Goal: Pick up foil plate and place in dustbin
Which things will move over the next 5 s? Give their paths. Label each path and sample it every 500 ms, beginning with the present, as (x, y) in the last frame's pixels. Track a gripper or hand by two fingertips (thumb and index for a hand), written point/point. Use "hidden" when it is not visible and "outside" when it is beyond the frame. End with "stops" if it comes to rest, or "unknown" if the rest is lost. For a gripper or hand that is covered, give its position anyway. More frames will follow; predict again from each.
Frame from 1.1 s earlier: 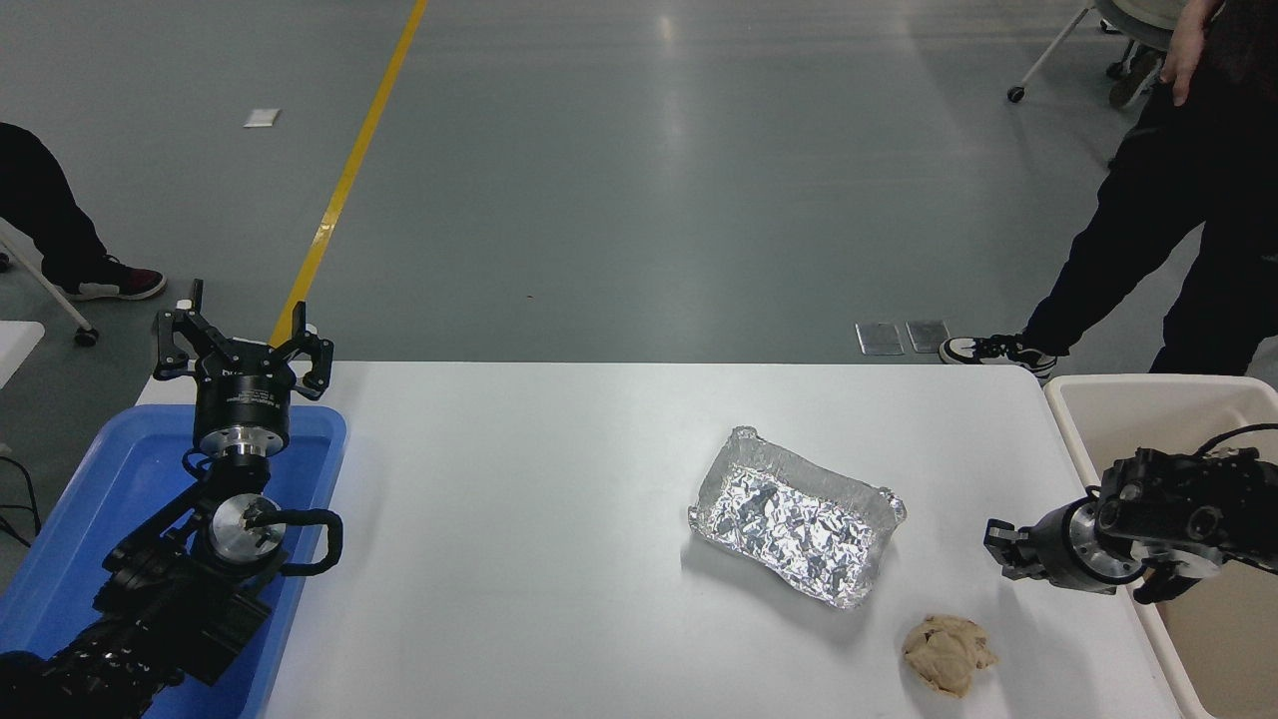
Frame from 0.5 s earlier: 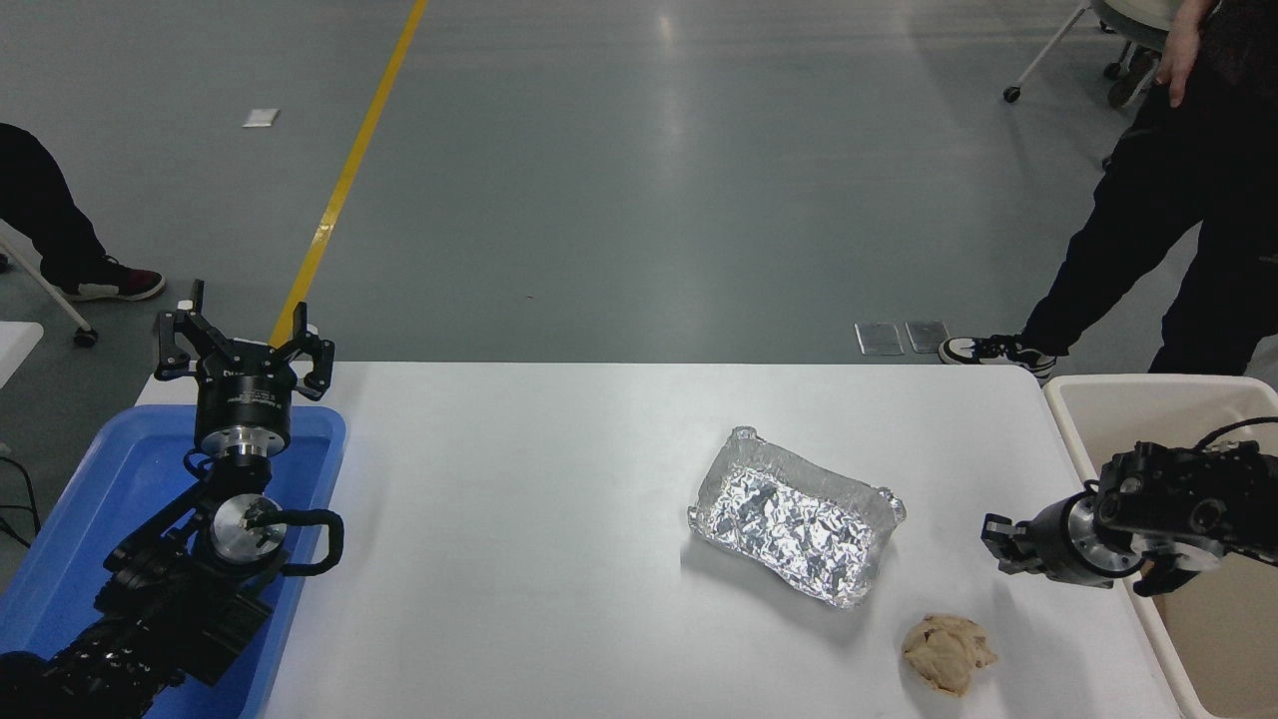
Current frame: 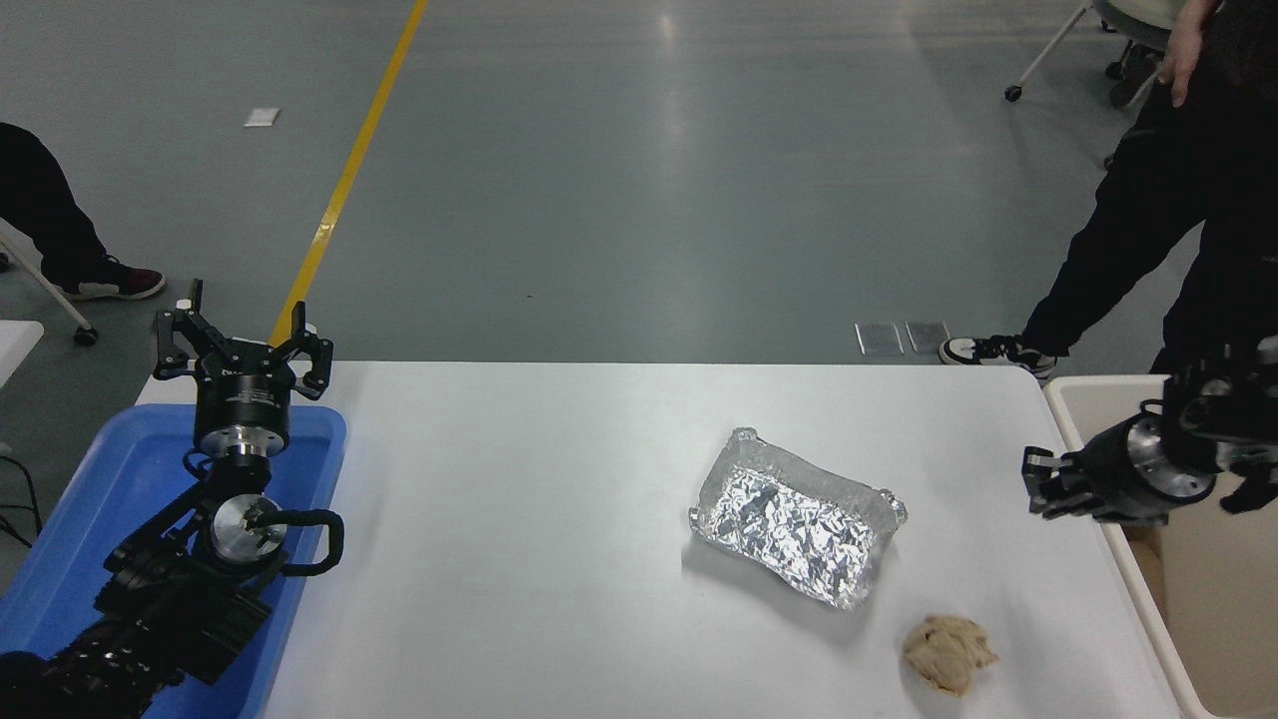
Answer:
foil tray: (795, 517) (795, 517) (795, 517) (795, 517) (795, 517) (796, 518) (798, 519) (814, 501) (911, 377) (1033, 286) (1219, 286)
human hand: (1160, 82)/(1178, 106) (1158, 80)/(1176, 103) (1161, 82)/(1179, 104) (1159, 82)/(1177, 106) (1161, 84)/(1177, 107) (1159, 84)/(1175, 105) (1157, 84)/(1174, 104) (1156, 84)/(1174, 106) (1156, 86)/(1174, 107) (1156, 84)/(1173, 108) (1180, 111)/(1206, 138)
robot's right gripper: (1015, 484)/(1104, 517) (1073, 440)/(1187, 461) (1007, 419)/(1133, 415) (986, 436)/(1111, 429) (934, 470)/(1031, 470) (872, 533)/(948, 543) (889, 564)/(889, 564) (900, 539)/(900, 539) (1034, 399)/(1034, 399) (1144, 317)/(1144, 317) outside

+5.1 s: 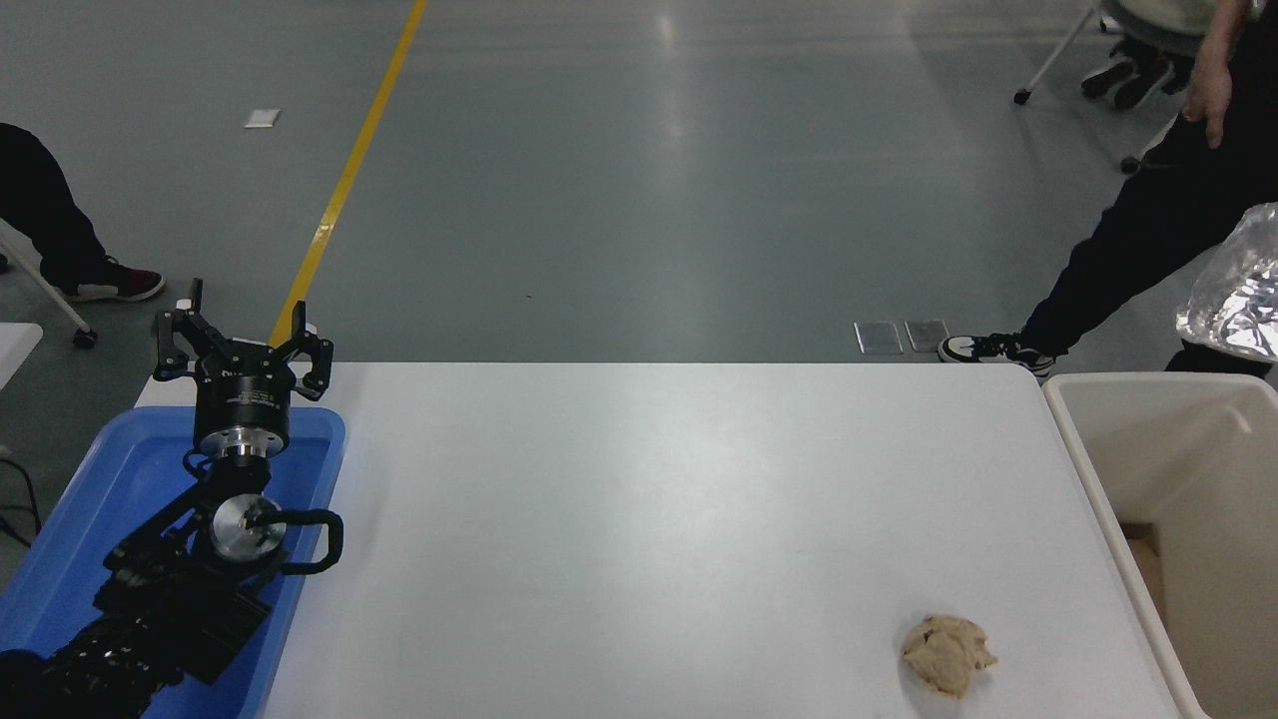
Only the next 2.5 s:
foil tray: (1258, 290) (1248, 413) (1234, 489) hidden hidden hidden
human hand: (1186, 118)/(1214, 146) (1209, 132)/(1236, 163) (1174, 152)/(1198, 176) (1192, 163)/(1216, 182) (1236, 178)/(1258, 200) outside
robot's right gripper: outside outside (1272, 558)/outside (1256, 518)/outside (1064, 356)/(1159, 396) (927, 445)/(1041, 451)

